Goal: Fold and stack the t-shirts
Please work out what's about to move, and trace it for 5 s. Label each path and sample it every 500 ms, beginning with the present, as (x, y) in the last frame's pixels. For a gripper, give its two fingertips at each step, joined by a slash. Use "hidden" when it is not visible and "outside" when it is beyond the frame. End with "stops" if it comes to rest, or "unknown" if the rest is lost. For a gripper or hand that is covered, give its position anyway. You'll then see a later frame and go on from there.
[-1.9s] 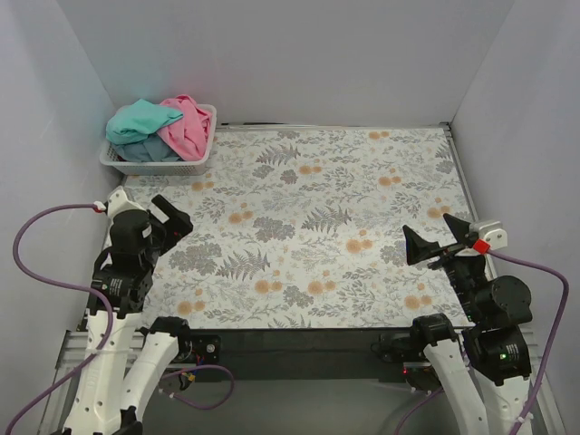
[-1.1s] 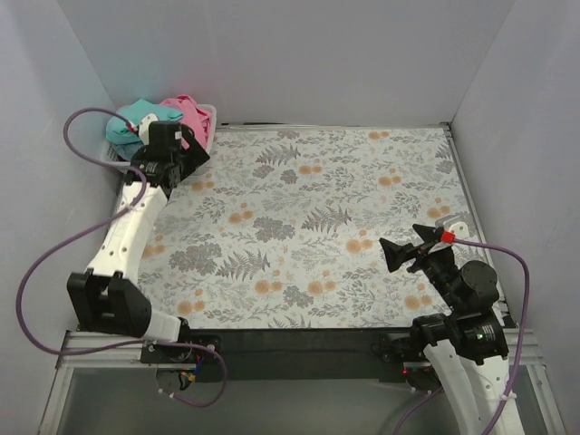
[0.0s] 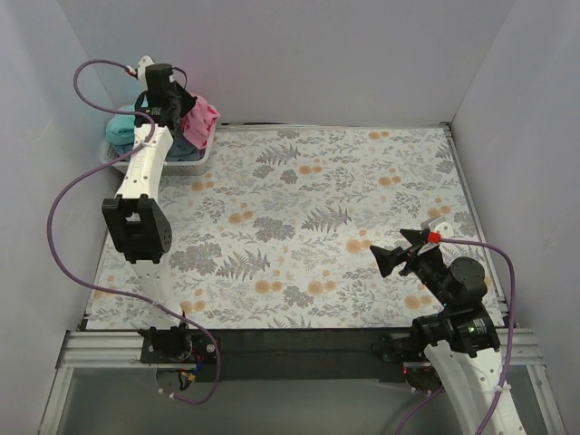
pink t-shirt: (192, 122) (298, 116) (321, 245) (321, 248) (321, 248) (321, 248) (300, 251) (283, 254) stops
robot's left gripper: (192, 99)/(193, 98) (297, 51)/(299, 50) (230, 183)/(255, 177) (235, 248)/(257, 239) (272, 283)/(294, 276) (308, 276)/(316, 275) (253, 260)/(261, 257) (224, 233)/(244, 227) (210, 277)/(234, 265) (222, 295)/(236, 287) (221, 300)/(234, 294)
robot's right gripper: (371, 244)/(398, 230) (381, 228)/(411, 212) (376, 227)/(405, 211) (361, 241)/(380, 237) (359, 254)/(375, 254) (363, 257)/(380, 257) (366, 257)/(385, 258) (359, 251)/(370, 251) (346, 259)/(357, 257) stops

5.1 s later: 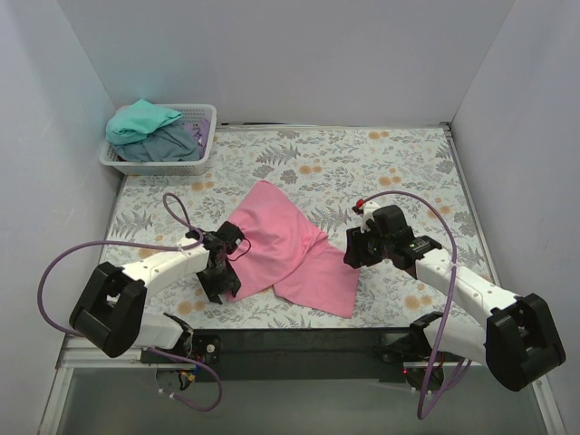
pink t-shirt: (285, 254) (285, 254) (286, 254) (286, 252) (303, 208) (328, 141) (301, 202) (301, 204) (301, 204) (302, 206) (305, 208)
robot's left gripper: (221, 302)/(233, 296) (228, 300)/(230, 298) (223, 283)/(225, 282) (217, 272)/(219, 271) (226, 152)/(227, 151) (190, 105)/(192, 103) (208, 255)/(211, 252) (184, 240)/(198, 226) (204, 236)/(219, 225) (202, 239)/(216, 229) (200, 238)/(215, 228)
robot's right gripper: (344, 259)/(356, 255) (345, 260)/(357, 255) (347, 263)/(360, 258) (352, 264)/(352, 264) (380, 151)/(380, 151) (437, 128)/(437, 128) (375, 256)/(387, 255) (375, 250)/(388, 251) (383, 241)/(396, 245) (394, 264)/(403, 273) (400, 256)/(409, 264)

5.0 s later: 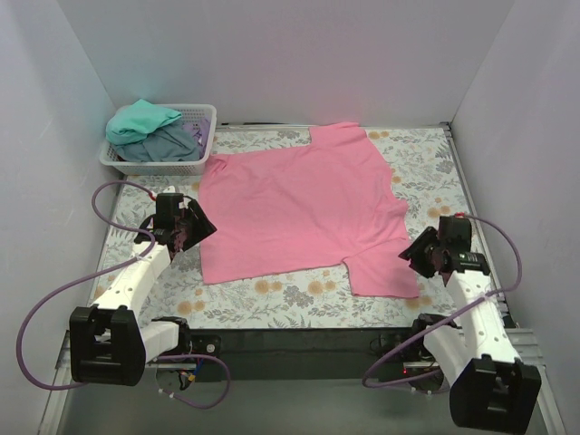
pink t-shirt: (305, 208) (305, 208) (306, 211) (316, 223) (316, 223) (316, 222) (315, 221) (314, 221) (314, 216) (314, 208) (314, 208)
robot's left gripper: (200, 238)/(215, 228) (200, 238)/(215, 229) (194, 239)/(209, 229) (196, 242)/(212, 232) (212, 240)/(228, 231) (213, 245)/(227, 237) (207, 240)/(221, 231) (214, 210)/(228, 203) (214, 193)/(228, 186) (218, 192)/(234, 185) (201, 248)/(216, 240)
robot's right gripper: (400, 256)/(409, 264) (380, 237)/(392, 240) (388, 258)/(403, 262) (395, 273)/(412, 280) (394, 230)/(410, 234) (394, 240)/(409, 244) (390, 233)/(405, 237) (381, 209)/(396, 212) (381, 201)/(396, 204) (387, 189)/(404, 192) (389, 225)/(407, 228)

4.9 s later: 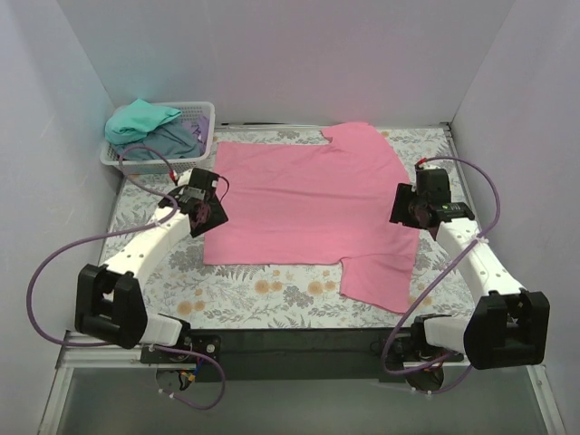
pink t-shirt: (314, 208) (314, 208) (314, 208) (314, 208) (314, 208) (314, 208) (314, 208) (314, 208) (317, 212) (319, 204) (320, 193)
robot's left gripper: (204, 230)/(221, 222) (201, 263)/(211, 256) (200, 267)/(212, 261) (199, 266)/(211, 259) (204, 264)/(211, 260) (208, 262)/(210, 261) (207, 262)/(210, 261) (207, 262)/(210, 261) (206, 263)/(208, 262) (201, 249)/(203, 248) (204, 230)/(206, 228)
robot's right gripper: (392, 216)/(410, 220) (388, 240)/(406, 243) (388, 240)/(406, 243) (389, 241)/(407, 244) (397, 247)/(415, 250) (414, 252)/(430, 256) (410, 251)/(420, 255) (411, 256)/(417, 259) (416, 264)/(416, 264) (419, 242)/(419, 242) (418, 218)/(418, 218)

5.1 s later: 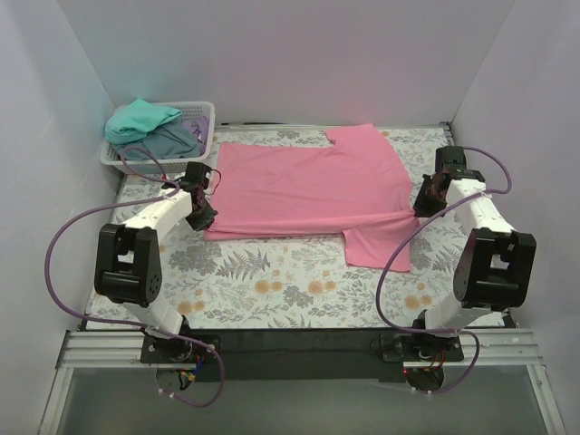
robot's left gripper: (205, 228)/(207, 227) (207, 218)/(209, 217) (207, 215)/(209, 214) (207, 212)/(209, 211) (208, 214)/(210, 213) (199, 209)/(212, 201) (196, 225)/(213, 215) (195, 236)/(212, 227) (195, 234)/(213, 225) (195, 237)/(213, 228) (197, 239)/(215, 230)
robot's right gripper: (417, 215)/(417, 215) (414, 211)/(414, 211) (412, 209)/(412, 209) (411, 209)/(411, 209) (410, 205)/(410, 205) (409, 202)/(419, 206) (373, 228)/(386, 229) (366, 248)/(374, 248) (370, 226)/(370, 226) (370, 175)/(370, 175) (364, 171)/(374, 170)

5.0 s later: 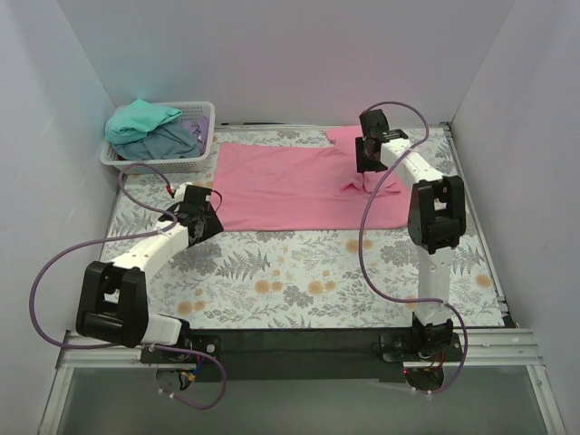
pink t-shirt: (314, 185) (314, 185) (314, 186) (314, 188) (314, 190) (314, 214) (314, 224) stops
robot's left gripper: (198, 238)/(215, 229) (217, 222)/(226, 217) (210, 229)/(216, 224) (206, 231)/(218, 223) (213, 221)/(220, 216) (206, 252)/(213, 246) (195, 248)/(213, 233) (195, 241)/(216, 228) stops
robot's right gripper: (364, 172)/(376, 171) (395, 190)/(402, 194) (404, 219)/(409, 224) (400, 208)/(406, 214) (397, 215)/(402, 220) (404, 241)/(410, 248) (380, 227)/(390, 233) (351, 223)/(362, 229) (346, 222)/(357, 226) (334, 196)/(346, 195) (363, 216)/(373, 213)

